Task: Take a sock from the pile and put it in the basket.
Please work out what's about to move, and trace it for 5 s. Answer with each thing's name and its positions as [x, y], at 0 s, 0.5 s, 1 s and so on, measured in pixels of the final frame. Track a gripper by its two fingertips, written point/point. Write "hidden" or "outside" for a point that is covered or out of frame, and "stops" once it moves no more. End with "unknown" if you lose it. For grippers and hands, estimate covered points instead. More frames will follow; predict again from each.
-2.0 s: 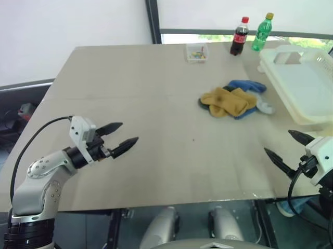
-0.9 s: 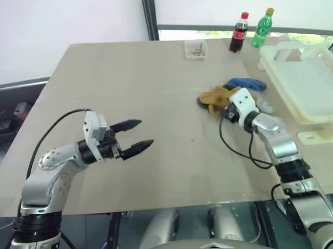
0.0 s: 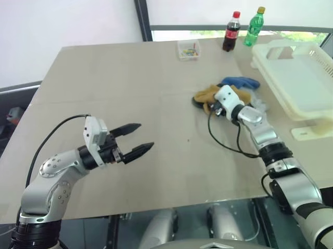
mustard yellow sock: [216, 99] [214, 98] [212, 97] [210, 98] [212, 102] [210, 104] [210, 104] stops
mustard yellow sock: [228, 100] [226, 100] [225, 99] [222, 99] [225, 102] [224, 102] [224, 102] stops
dark green sock: [210, 95] [209, 95] [208, 94] [210, 92] [216, 88] stops
white sock: [255, 101] [254, 100] [252, 98] [254, 97] [258, 96] stops
right gripper: [207, 103]/[217, 94] [201, 102]/[212, 94] [198, 100]/[207, 92] [197, 101]/[206, 94] [201, 108]/[211, 99] [198, 109]/[207, 100] [197, 108]/[207, 99] [195, 105]/[205, 97] [193, 111]/[203, 101] [192, 110]/[201, 100] [194, 105]/[199, 101]

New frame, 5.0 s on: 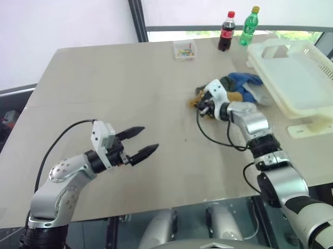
mustard yellow sock: [207, 104] [204, 111] [186, 127] [172, 140] [174, 139] [175, 139] [174, 137] [180, 142] [194, 148] [194, 148] [197, 150]
mustard yellow sock: [222, 104] [221, 104] [222, 105] [223, 106] [223, 106] [222, 106] [221, 106] [224, 106] [226, 106] stops
dark green sock: [217, 87] [219, 88] [220, 88] [221, 89] [221, 89] [220, 89] [220, 89] [222, 89] [224, 89] stops
blue sock: [243, 88] [246, 89] [248, 90] [249, 90] [248, 90] [248, 91] [247, 91] [250, 91] stops
white sock: [259, 95] [261, 95] [263, 96] [264, 96] [263, 96] [262, 96] [262, 97] [265, 97] [267, 98] stops
left gripper: [145, 127]/[159, 144] [150, 123]/[163, 141] [145, 126]/[158, 143] [143, 132]/[156, 144] [147, 134]/[157, 142] [151, 136]/[157, 140] [156, 135]/[159, 137] [176, 141]/[179, 144] [201, 147]/[204, 151] [172, 128]/[176, 136] [173, 139]/[181, 148]
right gripper: [195, 105]/[199, 101] [189, 113]/[193, 110] [172, 134]/[180, 125] [168, 143]/[180, 130] [179, 142]/[188, 129] [189, 140]/[197, 129] [197, 143]/[203, 130] [209, 145]/[217, 133] [222, 148]/[232, 137] [214, 143]/[226, 134] [214, 154]/[221, 148]

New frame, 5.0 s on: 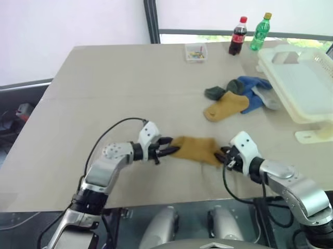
mustard yellow sock: [197, 150] [201, 152] [203, 150] [203, 151] [201, 152] [199, 151] [200, 151] [199, 151] [202, 151] stops
mustard yellow sock: [226, 107] [227, 107] [226, 106] [225, 105] [178, 114] [176, 116] [177, 115] [186, 119] [197, 144] [202, 147] [204, 148]
white sock: [267, 99] [268, 99] [266, 98] [266, 97] [264, 96] [261, 96] [263, 96] [262, 95] [265, 96] stops
left gripper: [173, 139]/[181, 148] [174, 150]/[177, 153] [165, 133]/[174, 145] [160, 127]/[171, 139] [151, 126]/[162, 137] [150, 124]/[161, 130] [155, 127]/[163, 128] [162, 120]/[163, 122] [170, 146]/[171, 148] [170, 149]/[175, 153] [165, 145]/[173, 153]
right gripper: [214, 154]/[221, 148] [222, 151]/[226, 148] [223, 126]/[233, 114] [209, 117]/[215, 110] [164, 120]/[169, 114] [180, 113]/[188, 105] [191, 110]/[195, 107] [203, 117]/[208, 115] [214, 142]/[219, 140] [222, 144]/[227, 141] [226, 144]/[235, 138]

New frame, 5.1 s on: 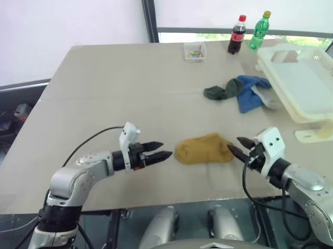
mustard yellow sock: [204, 150] [205, 151] [208, 151] [217, 151] [216, 151] [211, 150] [210, 150] [215, 149] [225, 150] [228, 149] [228, 147]
mustard yellow sock: [204, 148] [204, 149] [208, 148] [216, 149] [216, 149] [210, 148] [210, 148] [215, 147] [225, 148] [228, 148] [228, 145]
left gripper: [163, 144]/[173, 153] [177, 147]/[186, 155] [191, 149]/[197, 154] [221, 148]/[223, 150] [216, 149]/[220, 155] [188, 153]/[195, 165] [181, 145]/[188, 158] [210, 151]/[212, 153] [225, 147]/[227, 148] [240, 135]/[242, 136] [235, 135]/[237, 137]
right gripper: [227, 144]/[237, 137] [218, 145]/[221, 143] [217, 146]/[219, 144] [220, 146]/[223, 144] [222, 145]/[224, 143] [220, 142]/[222, 140] [221, 144]/[223, 141] [221, 145]/[223, 143] [229, 148]/[232, 145] [235, 147]/[238, 144] [239, 142]/[248, 134]

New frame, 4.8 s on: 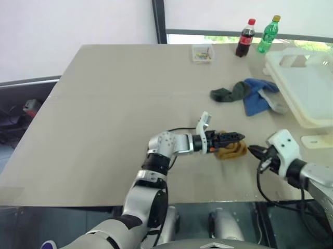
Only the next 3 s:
mustard yellow sock: [230, 147] [225, 147] [225, 149] [222, 149] [258, 105] [293, 82] [303, 86]
mustard yellow sock: [230, 145] [225, 145] [225, 148] [222, 147] [258, 104] [293, 81] [303, 85]
dark green sock: [231, 93] [226, 91] [227, 91] [226, 93] [227, 92] [227, 90] [225, 89]
blue sock: [259, 95] [254, 94] [255, 93] [253, 95] [255, 94] [255, 92] [253, 91]
left gripper: [243, 135]/[245, 137] [222, 134]/[224, 136] [183, 144]/[188, 162] [179, 137]/[185, 156] [194, 117]/[203, 136] [207, 98]/[221, 115] [208, 91]/[224, 106]
right gripper: [248, 148]/[250, 146] [226, 132]/[245, 117] [223, 151]/[235, 136] [220, 150]/[231, 141] [257, 107]/[262, 103] [291, 84]/[294, 81] [298, 89]/[305, 84]

